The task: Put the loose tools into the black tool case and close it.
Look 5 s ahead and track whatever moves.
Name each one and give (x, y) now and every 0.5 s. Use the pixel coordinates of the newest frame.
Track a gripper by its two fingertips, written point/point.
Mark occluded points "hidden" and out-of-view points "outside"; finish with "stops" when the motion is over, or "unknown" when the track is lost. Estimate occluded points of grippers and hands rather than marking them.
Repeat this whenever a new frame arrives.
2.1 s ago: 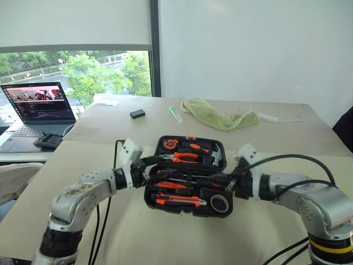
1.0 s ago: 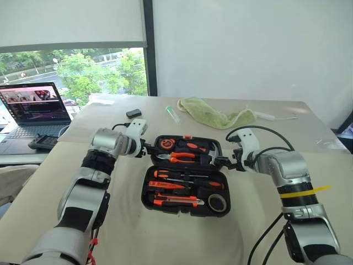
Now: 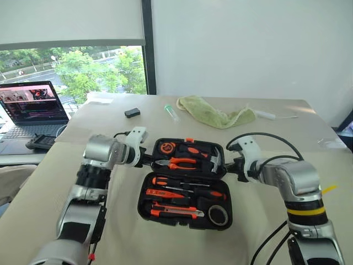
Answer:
black tool case: (186, 184) (186, 192) (186, 185) (184, 190) (181, 197) (178, 209) (175, 221) (175, 221) (175, 221) (184, 218) (197, 190)
left gripper: (163, 161)/(163, 164) (162, 167)/(162, 170) (157, 161)/(157, 164) (150, 164)/(151, 166) (145, 168)/(146, 171) (131, 171)/(138, 177) (114, 173)/(127, 184) (128, 163)/(132, 179) (132, 184)/(133, 185) (138, 207)/(138, 209) (153, 193)/(153, 195)
right gripper: (216, 167)/(215, 169) (217, 175)/(216, 177) (220, 170)/(219, 172) (223, 176)/(222, 179) (228, 186)/(226, 189) (231, 203)/(226, 217) (236, 217)/(227, 246) (228, 222)/(219, 257) (233, 240)/(232, 242) (227, 213)/(227, 215) (227, 170)/(227, 172)

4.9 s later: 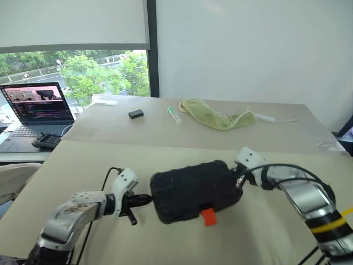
black tool case: (195, 192) (202, 184) stops
left gripper: (153, 198)/(153, 199) (154, 177)/(155, 178) (179, 166)/(180, 168) (194, 185)/(195, 187) (197, 189)/(199, 191) (197, 189)/(199, 191) (197, 189)/(199, 191) (199, 190)/(200, 191) (199, 190)/(200, 192) (199, 191)/(201, 193) (201, 192)/(202, 194)
right gripper: (227, 172)/(227, 174) (228, 162)/(228, 165) (257, 174)/(256, 176) (235, 199)/(219, 208) (225, 203)/(209, 209) (221, 204)/(211, 208) (221, 203)/(207, 209) (221, 204)/(210, 209) (220, 204)/(210, 209) (218, 202)/(209, 207) (217, 200)/(208, 204)

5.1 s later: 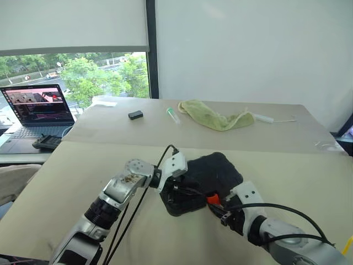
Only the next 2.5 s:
left gripper: (201, 193)/(202, 194) (199, 195)/(200, 196) (200, 194)/(201, 195) (201, 193)/(202, 195) (192, 187)/(195, 191) (158, 166)/(169, 182)
right gripper: (216, 199)/(207, 204) (216, 201)/(203, 207) (214, 204)/(208, 207) (210, 206)/(208, 208) (218, 204)/(213, 209) (255, 199)/(234, 216)

